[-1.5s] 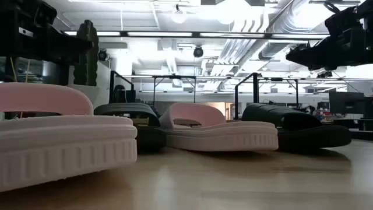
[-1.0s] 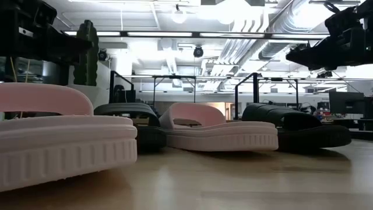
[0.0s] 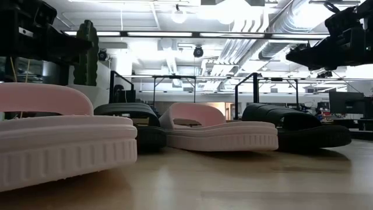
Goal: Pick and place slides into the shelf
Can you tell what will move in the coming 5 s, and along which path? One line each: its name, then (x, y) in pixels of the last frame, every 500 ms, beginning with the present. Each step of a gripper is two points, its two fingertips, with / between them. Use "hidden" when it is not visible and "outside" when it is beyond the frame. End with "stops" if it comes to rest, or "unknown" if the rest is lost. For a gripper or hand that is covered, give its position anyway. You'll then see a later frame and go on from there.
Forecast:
robot's left gripper: (93, 43)/(93, 43) (93, 43)/(93, 43) (93, 43)/(93, 43) (93, 43)/(93, 43) (93, 43)/(93, 43) (93, 43)/(93, 43) (93, 43)/(93, 43) (93, 43)/(93, 43) (93, 43)/(93, 43) (93, 37)/(93, 37) (94, 24)/(94, 24)
robot's right gripper: (286, 58)/(286, 58) (286, 58)/(286, 58) (286, 58)/(286, 58) (286, 58)/(286, 58) (286, 58)/(286, 58) (286, 58)/(286, 58) (286, 58)/(286, 58) (286, 58)/(286, 58) (286, 58)/(286, 58) (286, 58)/(286, 58) (286, 47)/(286, 47)

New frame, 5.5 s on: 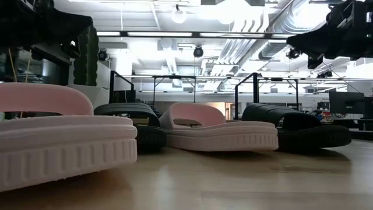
robot's left gripper: (93, 18)/(93, 18) outside outside outside outside outside outside outside outside outside outside
robot's right gripper: (287, 41)/(287, 41) (300, 1)/(300, 1) outside outside outside outside outside outside outside (334, 29)/(334, 29) (321, 48)/(321, 48)

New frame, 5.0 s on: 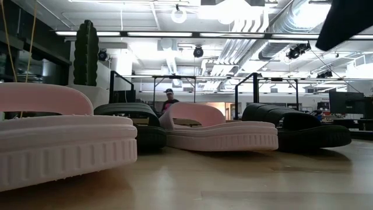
black slide sandal: (295, 128) (295, 128) (295, 128) (289, 126) (282, 125) (281, 124) (276, 120) (270, 100) (255, 80) (249, 86) (243, 91)
robot's right gripper: (321, 48)/(321, 48) (329, 100)/(320, 92) (305, 119)/(296, 104) (286, 118)/(278, 103) (280, 115)/(275, 105) (278, 110)/(278, 109) (277, 102)/(277, 102) (270, 81)/(270, 81) (259, 62)/(259, 62) (247, 66)/(247, 66) (237, 72)/(237, 72)

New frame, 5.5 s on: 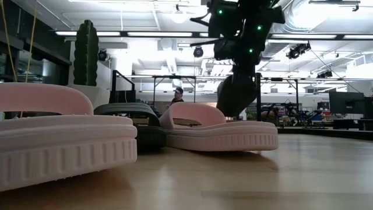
black slide sandal: (237, 96) (237, 100) (237, 104) (237, 108) (237, 111) (238, 113) stops
robot's right gripper: (238, 80)/(238, 80) (237, 88)/(237, 88) (238, 91)/(238, 91) (238, 96)/(238, 96) (239, 100)/(238, 98) (242, 104)/(241, 101) (244, 106)/(242, 102) (240, 99)/(238, 95) (221, 80)/(219, 76) (212, 61)/(209, 59) (210, 59)/(207, 56)

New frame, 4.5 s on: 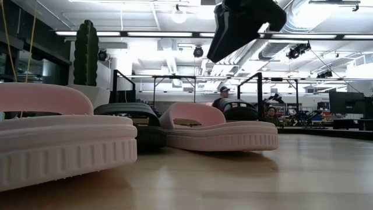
black slide sandal: (128, 128) (128, 128) (128, 128) (128, 128) (128, 128) (129, 128) (133, 128) (134, 128) (136, 127) stops
robot's left gripper: outside outside (106, 18)/(106, 18) (107, 54)/(104, 46) (105, 80)/(101, 68) (112, 105)/(108, 94) (115, 116)/(110, 103) (113, 114)/(107, 101) (114, 101)/(114, 100) stops
robot's right gripper: (212, 61)/(209, 59) (210, 59)/(207, 56) (209, 48)/(205, 46) (208, 45)/(203, 43) (211, 40)/(205, 39) stops

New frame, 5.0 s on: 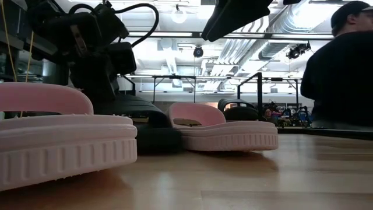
black slide sandal: (136, 125) (140, 111) (144, 100) (156, 72) (165, 55) (174, 33) (180, 19) (181, 15) (185, 4) (173, 7) (161, 5)
robot's left gripper: (112, 100)/(112, 99) (117, 87)/(117, 87) (123, 73)/(123, 73) (132, 48)/(132, 48) (140, 29)/(140, 29) (148, 11)/(148, 11) outside outside outside outside outside
robot's right gripper: (209, 39)/(204, 38) (209, 39)/(204, 38) (216, 39)/(210, 35) (217, 34)/(212, 30) (218, 24)/(213, 18) outside outside outside outside outside outside

